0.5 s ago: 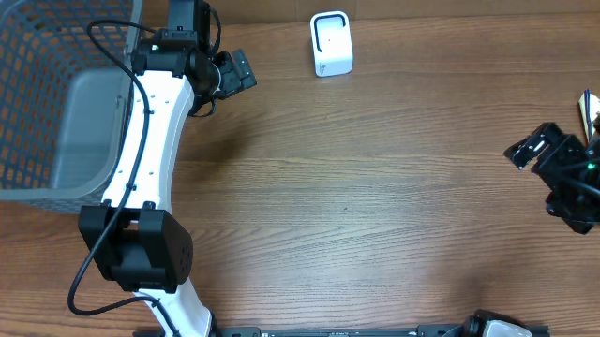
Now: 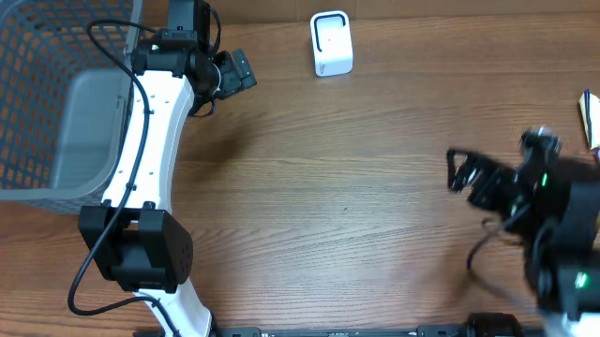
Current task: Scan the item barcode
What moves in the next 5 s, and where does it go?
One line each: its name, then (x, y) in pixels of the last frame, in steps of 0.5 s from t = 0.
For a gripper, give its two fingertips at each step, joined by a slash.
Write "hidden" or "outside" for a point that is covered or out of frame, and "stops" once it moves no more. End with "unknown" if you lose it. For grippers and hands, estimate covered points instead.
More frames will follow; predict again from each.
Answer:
robot's left gripper: (205, 99)/(246, 79) (205, 99)/(246, 79) (205, 99)/(246, 79) (205, 99)/(246, 79) (205, 99)/(246, 79) (205, 99)/(246, 79) (191, 97)/(237, 76) (198, 151)/(252, 171) (180, 199)/(231, 201) (169, 202)/(218, 198) (162, 196)/(212, 190)
robot's right gripper: (448, 154)/(490, 169) (447, 191)/(492, 198) (436, 194)/(479, 191) (446, 189)/(493, 188) stops

